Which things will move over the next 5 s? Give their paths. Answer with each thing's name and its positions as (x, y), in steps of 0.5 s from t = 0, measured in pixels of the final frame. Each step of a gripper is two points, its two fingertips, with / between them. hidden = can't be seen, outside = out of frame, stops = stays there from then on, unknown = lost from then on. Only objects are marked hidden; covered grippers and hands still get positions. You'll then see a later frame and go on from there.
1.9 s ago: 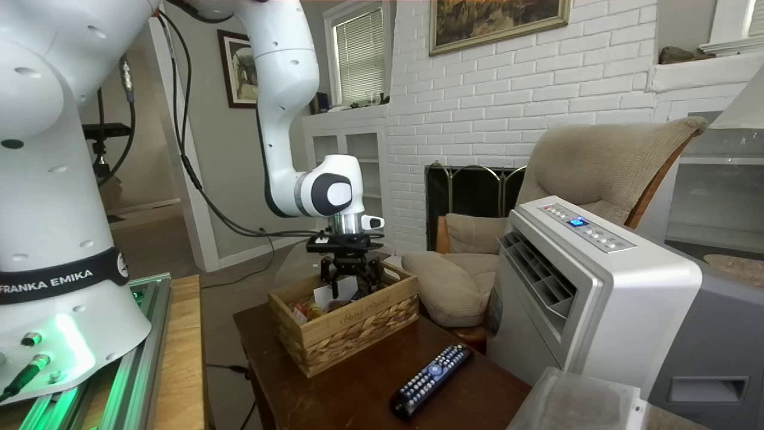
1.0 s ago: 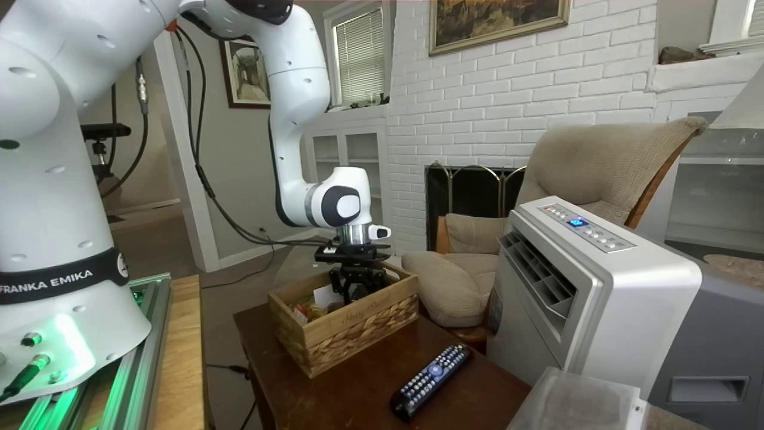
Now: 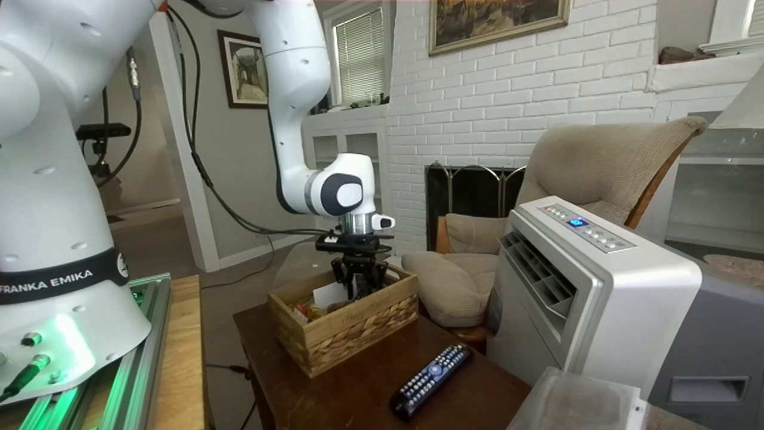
gripper: (371, 300)/(352, 298) (372, 292)/(345, 289) (368, 294)/(335, 292) (368, 300)/(334, 298) (375, 307)/(342, 306) (377, 311)/(345, 310) (375, 314)/(346, 313) (369, 314)/(351, 314) (372, 313)/(354, 312) (369, 304)/(351, 303) (360, 293)/(341, 293)

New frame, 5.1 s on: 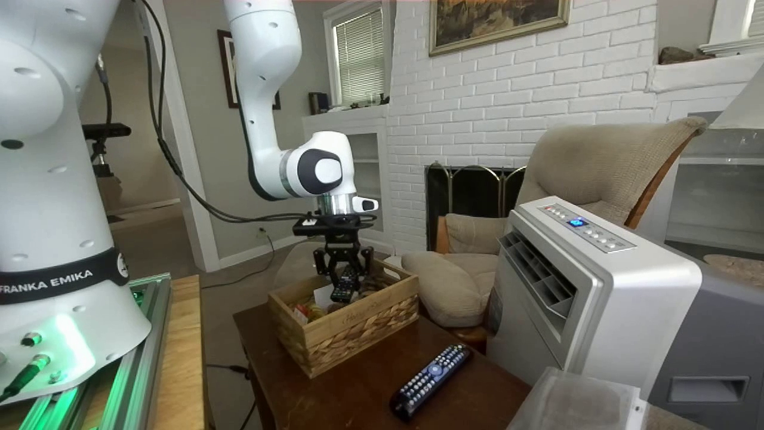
small black remote control: (345, 285) (347, 274) (359, 270) (376, 281) (386, 301) (394, 327) (405, 345) (407, 349) (410, 353) stops
gripper: (358, 290)/(339, 290) (360, 279)/(341, 279) (373, 276)/(355, 273) (397, 278)/(379, 274) (400, 307)/(383, 300) (407, 337)/(391, 329) (415, 356)/(399, 347) (421, 362)/(402, 351) (429, 358)/(399, 342) (444, 339)/(411, 325) (456, 313)/(417, 300)

